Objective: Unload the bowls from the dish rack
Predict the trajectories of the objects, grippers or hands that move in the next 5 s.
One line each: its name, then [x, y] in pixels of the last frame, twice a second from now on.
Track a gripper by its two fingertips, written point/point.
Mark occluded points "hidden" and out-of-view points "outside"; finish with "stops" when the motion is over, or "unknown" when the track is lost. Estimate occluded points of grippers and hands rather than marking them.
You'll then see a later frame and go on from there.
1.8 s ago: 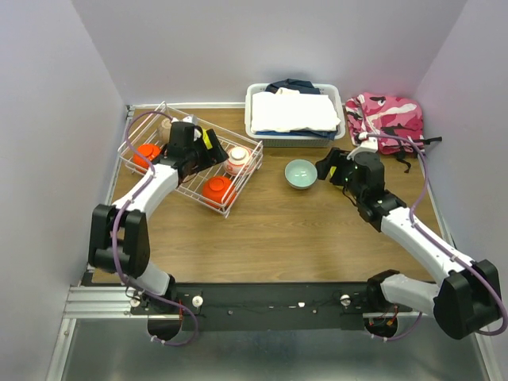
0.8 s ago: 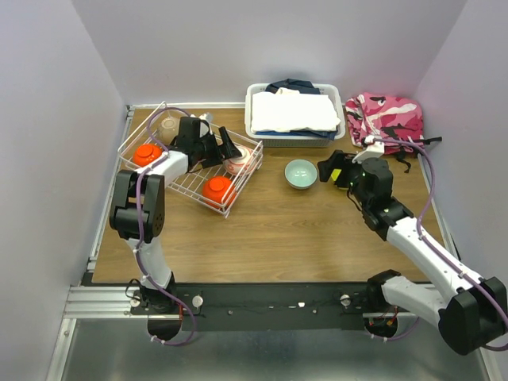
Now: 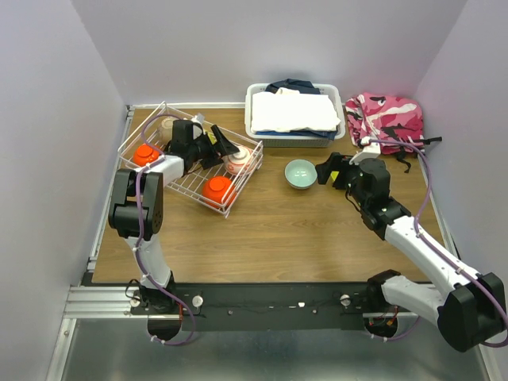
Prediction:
robot's right gripper: [318, 165]/[342, 167] [317, 166]/[341, 167] [317, 166]/[341, 168] [316, 167]/[340, 168] [316, 167]/[340, 168] [316, 167]/[340, 168] [317, 167]/[340, 169] [316, 163]/[340, 163] [312, 163]/[336, 163] [308, 163]/[332, 163] [307, 164]/[330, 164]

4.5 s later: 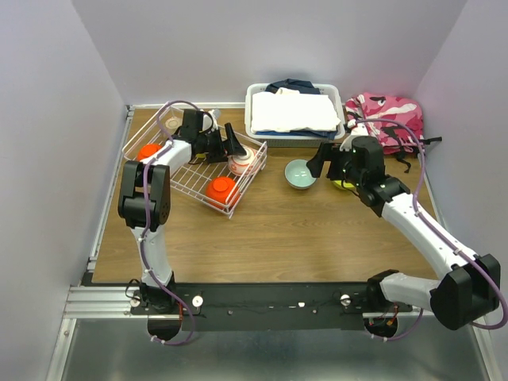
red and white patterned bowl: [243, 160] [246, 161] [249, 162] [251, 163] [251, 162] [247, 161] [245, 153] [259, 169] [276, 192] [280, 199] [282, 203]
robot's left gripper: [229, 159]/[246, 153] [230, 159]/[246, 152] [236, 160]/[251, 150] [239, 162]/[254, 152] [243, 165]/[256, 156] [239, 164]/[254, 157] [225, 148]/[244, 148] [241, 156]/[259, 171] [266, 190]/[274, 211] [279, 198]/[281, 215] [281, 202]/[282, 215]
robot's right gripper: [308, 163]/[332, 163] [307, 164]/[330, 164] [307, 163]/[331, 163] [307, 163]/[331, 163] [308, 163]/[331, 163] [309, 161]/[333, 161] [312, 161]/[336, 161] [317, 164]/[342, 165] [313, 169]/[337, 174] [297, 186]/[320, 192] [287, 209]/[308, 212]

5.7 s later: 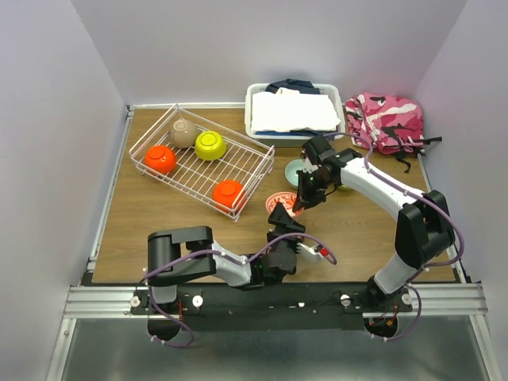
red and white patterned bowl: [283, 204] [301, 170] [298, 164] [299, 169] stops
orange bowl: [229, 194] [229, 194] [229, 194] [229, 194] [229, 194] [229, 194] [229, 194] [229, 194] [229, 191] [233, 173] [235, 168]
robot's left gripper: [280, 204]/[281, 220] [280, 195]/[292, 218] [229, 152]/[256, 166] [212, 159]/[240, 168] [210, 161]/[237, 170] [208, 161]/[236, 170] [214, 170]/[240, 179] [206, 178]/[232, 183] [204, 175]/[230, 179] [209, 157]/[234, 158] [209, 161]/[233, 155]
robot's right gripper: [296, 210]/[297, 210] [314, 173]/[314, 173] [312, 164]/[313, 164] [311, 170]/[312, 171] [307, 170]/[316, 172] [311, 167]/[324, 169] [308, 160]/[327, 162] [314, 164]/[334, 166] [317, 168]/[336, 169] [318, 168]/[343, 170] [324, 167]/[350, 170]

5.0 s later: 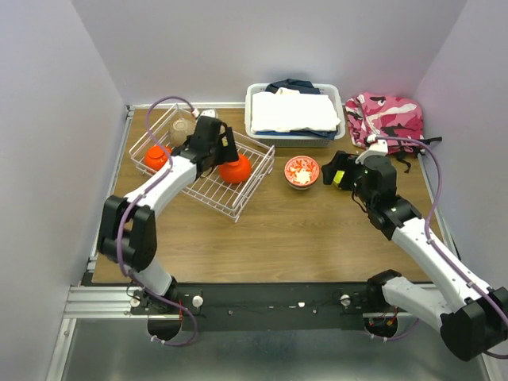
orange bowl: [235, 168] [235, 168] [236, 167] [238, 166] [238, 165] [228, 162] [225, 151] [243, 158] [264, 181] [271, 198] [274, 205]
robot's left gripper: [210, 159]/[234, 154] [213, 177]/[231, 164] [220, 178]/[232, 161] [224, 174]/[235, 157] [224, 173]/[233, 159] [214, 167]/[225, 155] [203, 153]/[221, 147] [221, 151]/[243, 161] [262, 183]/[270, 199] [276, 201]/[278, 215] [280, 210]/[280, 223]
robot's right gripper: [324, 166]/[350, 169] [323, 167]/[349, 170] [322, 167]/[347, 170] [320, 169]/[345, 170] [318, 170]/[343, 171] [316, 171]/[341, 172] [315, 169]/[339, 169] [312, 166]/[337, 167] [304, 165]/[328, 168] [295, 181]/[317, 184] [285, 196]/[305, 198]

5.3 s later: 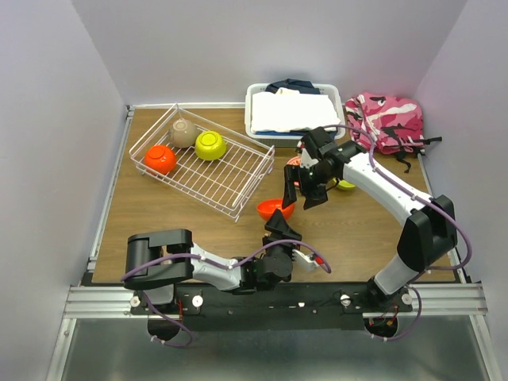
orange bowl: [275, 210] [274, 212] [275, 211] [276, 206] [293, 187] [329, 164] [349, 162] [349, 167] [350, 172] stops
robot's left gripper: [279, 211]/[279, 224] [280, 213]/[279, 226] [281, 215]/[280, 228] [272, 209]/[276, 227] [272, 207]/[286, 230] [247, 176]/[272, 194] [194, 160]/[222, 161] [190, 163]/[218, 163] [188, 164]/[217, 164] [187, 164]/[215, 165] [171, 159]/[199, 158]
robot's right gripper: [283, 207]/[303, 208] [284, 216]/[295, 216] [289, 213]/[289, 213] [289, 210]/[289, 210] [302, 192]/[302, 192] [353, 165]/[353, 165] [367, 169]/[367, 169] [359, 175]/[361, 176] [353, 166]/[370, 176] [361, 151]/[379, 161] [350, 158]/[370, 167]

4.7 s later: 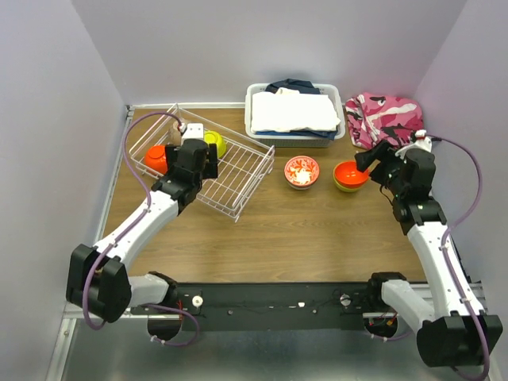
orange bowl: [160, 159] [160, 159] [160, 159] [160, 159] [160, 159] [160, 159] [157, 157] [156, 152] [168, 151] [195, 148] [237, 157]
robot's left gripper: [180, 164]/[208, 163] [168, 153]/[194, 154] [164, 146]/[186, 153] [157, 146]/[179, 152] [155, 151]/[176, 156] [152, 153]/[173, 158] [153, 152]/[171, 158] [153, 146]/[169, 149] [161, 138]/[180, 136] [186, 144]/[204, 137] [232, 158]/[244, 151]
robot's right gripper: [358, 154]/[378, 164] [344, 162]/[365, 170] [326, 178]/[348, 181] [323, 184]/[346, 186] [323, 184]/[346, 186] [323, 184]/[346, 186] [323, 184]/[346, 186] [323, 184]/[346, 186] [317, 185]/[340, 185] [297, 185]/[313, 185] [282, 178]/[292, 181]

